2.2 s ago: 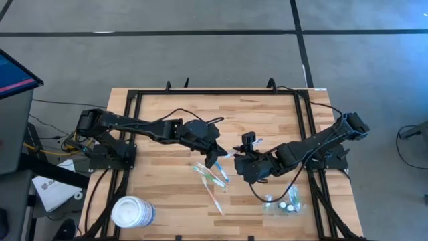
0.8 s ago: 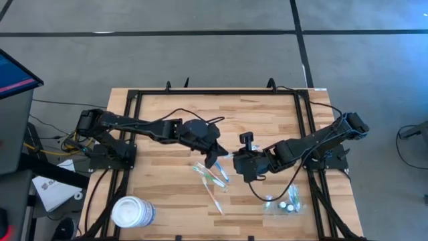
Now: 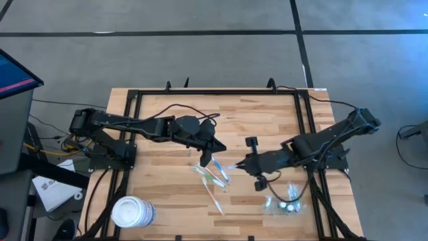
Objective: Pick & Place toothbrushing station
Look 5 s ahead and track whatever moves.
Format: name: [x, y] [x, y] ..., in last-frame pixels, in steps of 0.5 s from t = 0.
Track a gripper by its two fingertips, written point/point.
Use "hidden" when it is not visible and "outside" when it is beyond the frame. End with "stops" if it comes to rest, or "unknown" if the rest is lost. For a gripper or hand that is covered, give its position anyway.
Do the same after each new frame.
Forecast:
purple and white toothbrush: [244, 165] [254, 173] [262, 188] [263, 195] [263, 203] [263, 206] [265, 205] stops
robot's right gripper: [237, 166]/[237, 166] [248, 173]/[248, 173] [257, 190]/[257, 190] [257, 198]/[257, 198] [259, 207]/[259, 207] [259, 211]/[259, 210] [263, 207]/[263, 207] [265, 205]/[265, 205] stops

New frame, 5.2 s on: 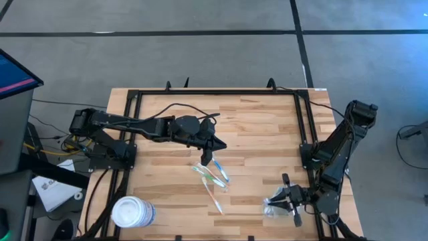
robot's left gripper: [226, 146]/[226, 147] [226, 146]/[226, 147] [226, 146]/[226, 147] [219, 153]/[219, 154] [206, 161]/[207, 162] [192, 159]/[192, 160] [187, 159]/[188, 165] [187, 159]/[188, 167] [189, 162]/[189, 169] [191, 162]/[191, 169] [192, 162]/[192, 168]
robot's right gripper: [268, 204]/[268, 202] [269, 206]/[268, 202] [271, 207]/[269, 199] [277, 195]/[275, 188] [272, 174]/[270, 167] [260, 160]/[259, 154] [258, 154]/[257, 148] stops

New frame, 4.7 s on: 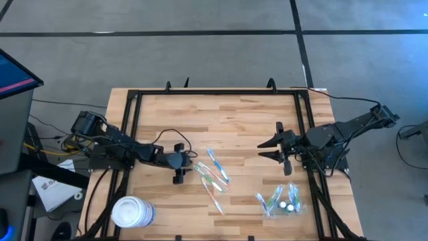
green and white toothbrush: [209, 179] [209, 179] [210, 179] [212, 178] [211, 174] [215, 164] [224, 163] [231, 161] stops
robot's left gripper: [192, 162]/[192, 169] [192, 163]/[192, 166] [193, 166]/[193, 166] [199, 163]/[199, 163] [209, 160]/[209, 160] [215, 155]/[215, 155] [222, 152]/[222, 152] [235, 152]/[235, 152] stops
robot's right gripper: [258, 154]/[257, 148] [258, 154]/[257, 148] [258, 154]/[257, 148] [258, 154]/[257, 148] [258, 155]/[257, 149] [255, 158]/[255, 152] [250, 161]/[249, 154] [247, 163]/[246, 157] [242, 165]/[241, 159] [237, 165]/[236, 159] [235, 163]/[234, 157]

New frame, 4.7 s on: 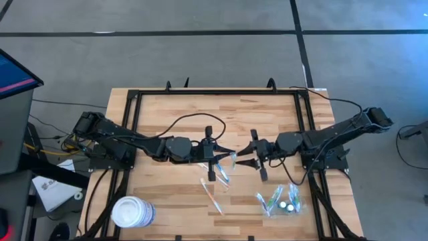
green and white toothbrush: [233, 160] [233, 160] [231, 162] [231, 163] [232, 167] [242, 178] [256, 198] [262, 206] [266, 205] [271, 203] [272, 203]
robot's right gripper: [235, 163]/[234, 157] [235, 163]/[234, 157] [232, 163]/[231, 158] [232, 161]/[232, 161] [233, 164]/[233, 164] [243, 176]/[243, 176] [258, 196]/[258, 196] [263, 203]/[263, 203] [266, 201]/[266, 201] [270, 197]/[270, 197] [271, 196]/[271, 196]

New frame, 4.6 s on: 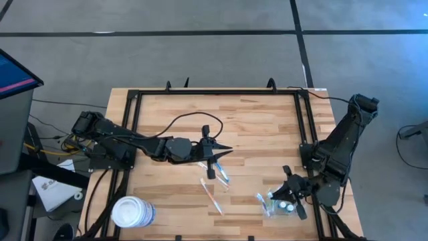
green and white toothbrush: [272, 202] [272, 203] [273, 203] [273, 205] [273, 208] [274, 210] [274, 211] [273, 211] [272, 204] stops
robot's left gripper: [233, 148]/[233, 150] [233, 148]/[233, 150] [232, 148]/[233, 150] [232, 148]/[233, 150] [232, 148]/[233, 150] [232, 148]/[233, 150] [232, 149]/[232, 151] [232, 149]/[232, 151] [232, 149]/[232, 151] [231, 149]/[232, 151] [223, 149]/[223, 151]
robot's right gripper: [270, 197]/[270, 197] [271, 196]/[271, 196] [272, 198]/[272, 198] [273, 200]/[272, 199] [275, 206]/[274, 203] [275, 207]/[274, 204] [278, 210]/[276, 207] [276, 210]/[275, 207] [280, 206]/[276, 199] [282, 199]/[279, 193] [277, 189]/[275, 183]

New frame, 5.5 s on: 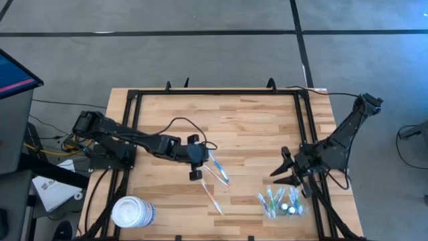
pink and white toothbrush: [213, 174] [213, 174] [213, 174] [213, 174] [214, 174] [214, 174] [214, 174] [216, 173] [217, 168] [223, 165] [233, 166]
robot's left gripper: [208, 158]/[208, 160] [197, 161]/[198, 162] [194, 159]/[196, 164] [191, 160]/[192, 165] [192, 158]/[194, 163] [194, 159]/[196, 164] [197, 160]/[198, 163] [200, 159]/[200, 159] [218, 156]/[218, 156] [226, 154]/[226, 154] [230, 155]/[230, 155]
robot's right gripper: [273, 182]/[271, 177] [269, 174]/[267, 168] [269, 174]/[267, 168] [269, 174]/[267, 168] [269, 174]/[267, 168] [269, 174]/[267, 168] [269, 174]/[267, 168] [269, 174]/[267, 168] [264, 172]/[262, 166] [261, 172]/[260, 166] [258, 168]/[257, 162]

